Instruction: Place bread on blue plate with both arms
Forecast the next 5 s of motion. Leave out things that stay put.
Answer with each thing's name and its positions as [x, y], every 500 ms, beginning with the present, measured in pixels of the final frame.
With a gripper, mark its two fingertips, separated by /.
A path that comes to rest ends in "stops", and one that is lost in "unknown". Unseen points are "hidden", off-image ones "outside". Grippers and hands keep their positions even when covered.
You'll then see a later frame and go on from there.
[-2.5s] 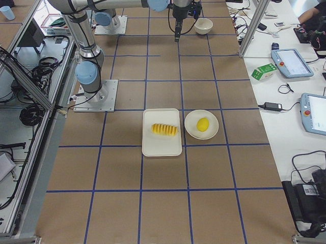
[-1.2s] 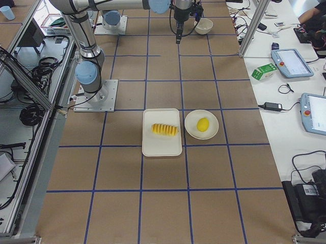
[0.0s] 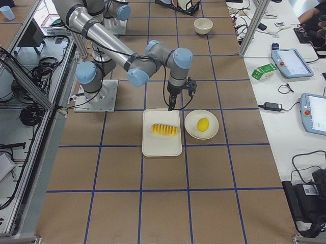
yellow ridged bread: [165, 130] [165, 130] [165, 130] [165, 130] [166, 127] [167, 124] [172, 114] [179, 96] [184, 80] [184, 73] [185, 66]
blue plate: hidden hidden hidden hidden hidden hidden hidden [167, 4] [175, 14] [176, 33] [177, 51]
robot's left gripper: outside outside outside outside outside outside outside outside [176, 9]/[176, 9] [180, 30]/[180, 30] [179, 41]/[179, 41]
robot's right gripper: [171, 98]/[170, 111] [169, 111]/[167, 124] [168, 121]/[165, 134] [166, 123]/[163, 135] [165, 125]/[162, 135] [164, 128]/[163, 130] [170, 115]/[170, 118] [179, 96]/[179, 98] [182, 80]/[182, 82] [183, 73]/[183, 75] [184, 67]/[184, 69]

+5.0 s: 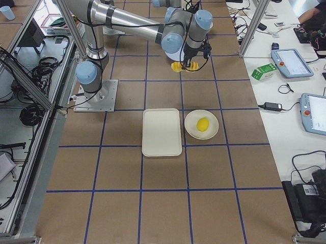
yellow ridged bread: [185, 67] [186, 61] [186, 54] [182, 49] [179, 49] [178, 50] stops
robot's left gripper: [179, 41]/[179, 41] [180, 35]/[181, 38] [179, 10]/[179, 16] outside outside stops
robot's right gripper: [184, 67]/[183, 69] [185, 62]/[185, 63] [186, 52]/[186, 54] [181, 48]/[181, 49] [178, 50]/[178, 51] [177, 49]/[177, 53] [177, 46]/[178, 54] [180, 40]/[180, 49] [180, 38]/[179, 47] [177, 37]/[176, 47] [176, 32]/[175, 42]

